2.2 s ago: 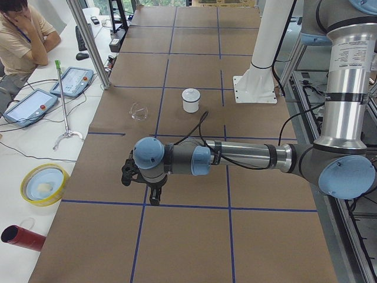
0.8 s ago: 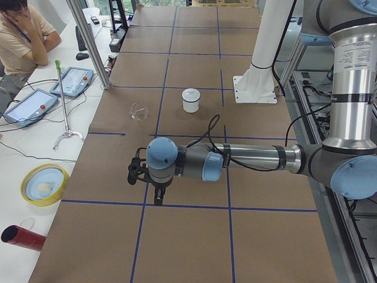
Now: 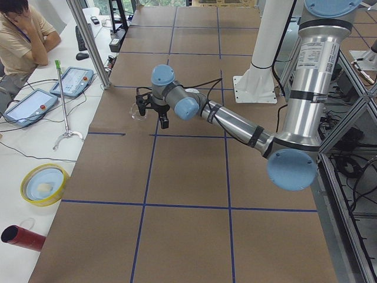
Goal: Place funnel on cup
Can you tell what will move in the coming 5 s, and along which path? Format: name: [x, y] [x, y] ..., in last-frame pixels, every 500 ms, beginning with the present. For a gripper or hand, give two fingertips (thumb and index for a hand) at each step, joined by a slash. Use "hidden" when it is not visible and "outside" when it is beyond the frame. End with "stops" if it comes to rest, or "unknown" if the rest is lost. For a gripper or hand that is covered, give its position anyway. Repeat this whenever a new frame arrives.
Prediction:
white round lid: [191, 94] [191, 94] [191, 94] [191, 94] [191, 94] [191, 94] [187, 100] [184, 106] [181, 112] [184, 118] [187, 125]
human hand on the left: [14, 22]/[9, 14] [14, 22]/[9, 15] [14, 23]/[9, 16] [16, 23]/[13, 16] [21, 22]/[19, 16] [25, 22]/[26, 15] [25, 20]/[26, 13] [25, 18]/[26, 11] stops
robot's left gripper: [164, 124]/[160, 109] [177, 97]/[171, 86] [190, 95]/[183, 85] [193, 96]/[187, 87] [193, 96]/[189, 90] [192, 95]/[190, 91] [188, 91]/[186, 87] [180, 95]/[177, 91] [182, 118]/[179, 114] [188, 126]/[185, 122] [191, 127]/[186, 121]

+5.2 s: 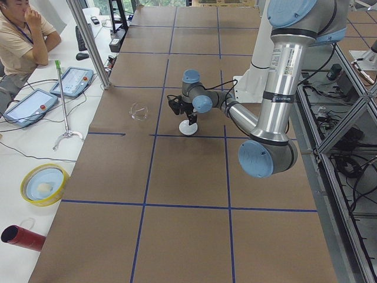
clear funnel: [139, 111] [139, 111] [139, 111] [139, 111] [139, 111] [139, 111] [139, 111] [139, 111] [139, 111] [139, 111] [139, 103]
robot's left gripper: [191, 126]/[184, 117] [170, 124]/[163, 112] [150, 122]/[142, 110] [142, 112]/[130, 101] [135, 104]/[122, 93] [139, 105]/[127, 95] [140, 113]/[128, 103] [139, 114]/[128, 105] [138, 110]/[127, 102] [136, 108]/[130, 103] [133, 102]/[133, 101]

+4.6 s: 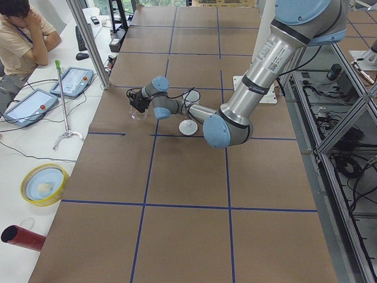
clear funnel: [139, 111] [139, 101] [154, 94] [170, 86] [185, 80] [189, 84] [193, 88] [195, 91] [194, 92] stops
robot's left gripper: [135, 107]/[131, 104] [133, 99]/[133, 98] [143, 82]/[142, 81] [163, 74]/[162, 73] [177, 78]/[177, 78] [184, 84]/[183, 84] [189, 87]/[189, 87] [189, 89]/[188, 88] [189, 90]/[188, 90] stops

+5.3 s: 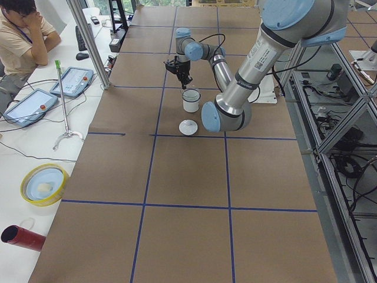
human hand on the left: [27, 22]/[29, 16] [27, 21]/[30, 15] [28, 20]/[31, 14] [27, 21]/[30, 14] [27, 21]/[30, 14] [30, 20]/[32, 13] [31, 19]/[32, 11] [29, 17]/[29, 10] [27, 15]/[25, 9] [27, 17]/[26, 10] [28, 18]/[27, 12]
robot's left gripper: [185, 90]/[184, 90] [185, 91]/[183, 90] [186, 92]/[178, 85] [173, 98]/[167, 88] [157, 128]/[156, 115] [159, 173]/[162, 155] [168, 214]/[173, 191] [170, 215]/[175, 192] [174, 214]/[178, 191] [173, 212]/[175, 189] [169, 207]/[172, 185]

